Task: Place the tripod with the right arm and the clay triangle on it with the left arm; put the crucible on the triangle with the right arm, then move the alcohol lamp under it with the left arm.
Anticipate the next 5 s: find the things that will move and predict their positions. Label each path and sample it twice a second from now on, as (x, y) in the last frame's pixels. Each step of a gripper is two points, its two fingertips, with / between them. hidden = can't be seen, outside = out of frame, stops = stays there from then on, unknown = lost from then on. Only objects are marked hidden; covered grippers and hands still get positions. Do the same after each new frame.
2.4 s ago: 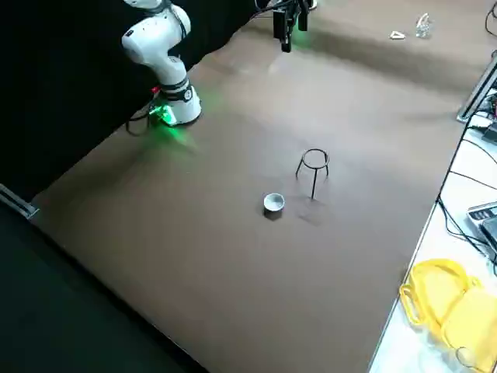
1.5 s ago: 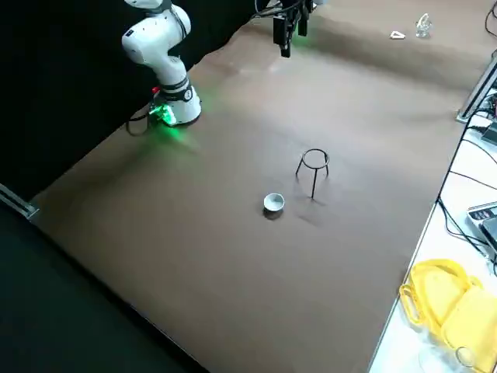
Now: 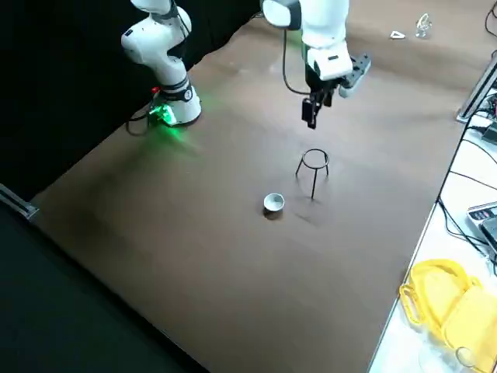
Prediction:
black metal tripod: (314, 169) (314, 169) (314, 169) (314, 169) (314, 169) (314, 169) (314, 169) (316, 164) (329, 141) (342, 118) (352, 98)
left gripper: (311, 127)/(327, 106) (315, 154)/(330, 132) (314, 168)/(328, 147) (311, 175)/(325, 155) (308, 178)/(322, 159) (307, 176)/(319, 158) (308, 174)/(316, 161) (312, 168)/(315, 162) (325, 143)/(328, 138) (337, 119)/(340, 114) (347, 98)/(349, 94)
right gripper: outside outside outside (398, 9)/(403, 5) (398, 14)/(404, 9) (399, 22)/(405, 17) (398, 29)/(404, 25) (396, 34)/(401, 32) (397, 34)/(401, 32) (398, 34)/(401, 32) outside

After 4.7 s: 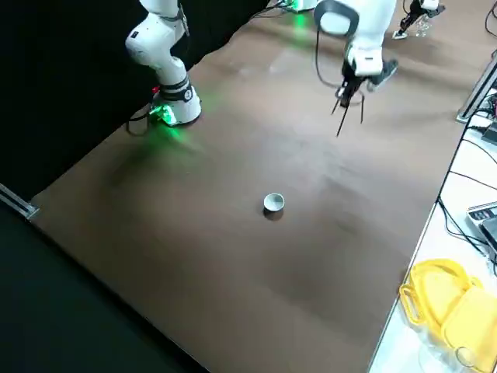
black metal tripod: (348, 107) (355, 89) (362, 72) (367, 60) stops
white clay triangle: (399, 35) (406, 22) (414, 9) (416, 1) (408, 2) (400, 3) (392, 12) (386, 24) (379, 29) (373, 34) (369, 38)
left gripper: (343, 107)/(346, 103) (350, 89)/(352, 86) (356, 71)/(358, 68) (360, 59)/(362, 56) (359, 57)/(361, 54) (358, 56)/(361, 53) (364, 54)/(369, 50) (370, 55)/(379, 50) (348, 101)/(357, 95) (326, 148)/(334, 140) (303, 188)/(311, 179)
right gripper: (399, 33)/(401, 32) outside outside outside outside outside outside (388, 19)/(390, 18) (381, 24)/(383, 23) (374, 28)/(376, 28) (369, 32)/(371, 31)

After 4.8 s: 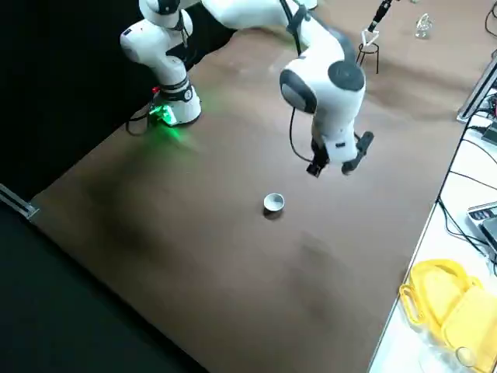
white ceramic crucible: (273, 203) (273, 203) (273, 203) (273, 203) (273, 203) (290, 179) (307, 156) (324, 132) (340, 92) (357, 53) (367, 31)
left gripper: (313, 176)/(321, 167) (288, 206)/(296, 196) (272, 224)/(280, 213) (269, 222)/(276, 211) (269, 218)/(273, 211) (287, 193)/(291, 187) (306, 169)/(310, 163) (325, 143)/(329, 139) (338, 102)/(341, 98) (351, 61)/(354, 57) (359, 37)/(362, 34)

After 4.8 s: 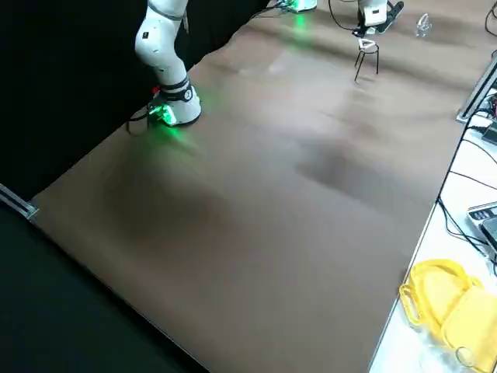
white ceramic crucible: (367, 29) (368, 33) (369, 38) stops
glass alcohol lamp: (423, 26) (423, 26) (423, 26) (423, 26) (423, 26) (423, 27) (424, 28) (423, 31) (418, 35) (405, 40) (391, 46)
left gripper: (359, 37)/(362, 33) (358, 39)/(362, 35) (358, 41)/(362, 38) (358, 42)/(362, 39) (358, 43)/(362, 40) (358, 44)/(362, 40) (358, 44)/(362, 40) (358, 47)/(366, 40) (359, 49)/(369, 39) (355, 50)/(365, 39) (343, 48)/(353, 34)
right gripper: outside outside (419, 12)/(440, 16) (416, 18)/(438, 21) (414, 24)/(437, 27) (411, 30)/(436, 33) (412, 34)/(434, 36) (412, 38)/(433, 39) (406, 41)/(428, 42) (394, 45)/(415, 47) (381, 50)/(401, 53)

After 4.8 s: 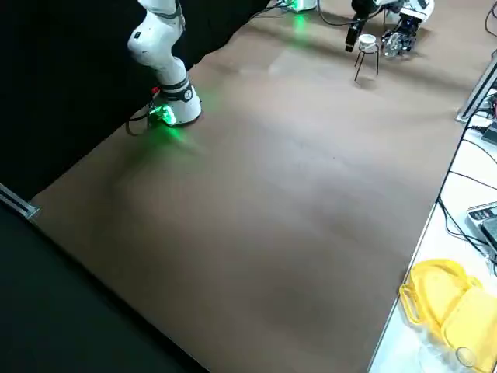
glass alcohol lamp: (393, 45) (387, 47) (382, 50) (376, 52) (374, 55) (372, 57) (370, 60) stops
left gripper: (349, 51)/(358, 38) (335, 43)/(347, 27) (322, 35)/(335, 16) (309, 27)/(324, 6) (307, 28)/(322, 7) (304, 28)/(320, 9) stops
right gripper: (383, 49)/(403, 52) (378, 51)/(397, 54) (373, 52)/(391, 56) (368, 54)/(386, 58) (366, 55)/(383, 60) (363, 57)/(381, 62) (362, 59)/(380, 64) (362, 59)/(381, 64) (362, 58)/(383, 64) (367, 55)/(389, 61) (376, 49)/(396, 55)

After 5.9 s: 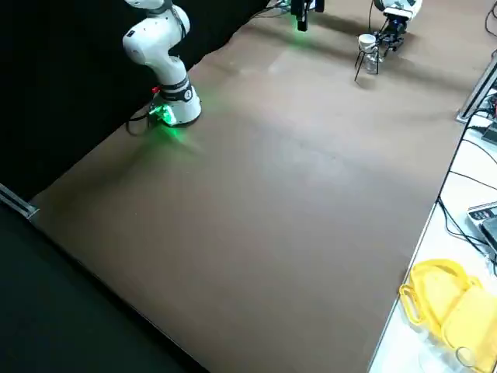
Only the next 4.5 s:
right gripper: (374, 51)/(384, 57) (371, 54)/(381, 59) (368, 56)/(378, 61) (366, 58)/(375, 64) (367, 57)/(377, 63) (376, 48)/(391, 54) (386, 39)/(405, 45) (402, 20)/(422, 26) (417, 0)/(436, 5) outside

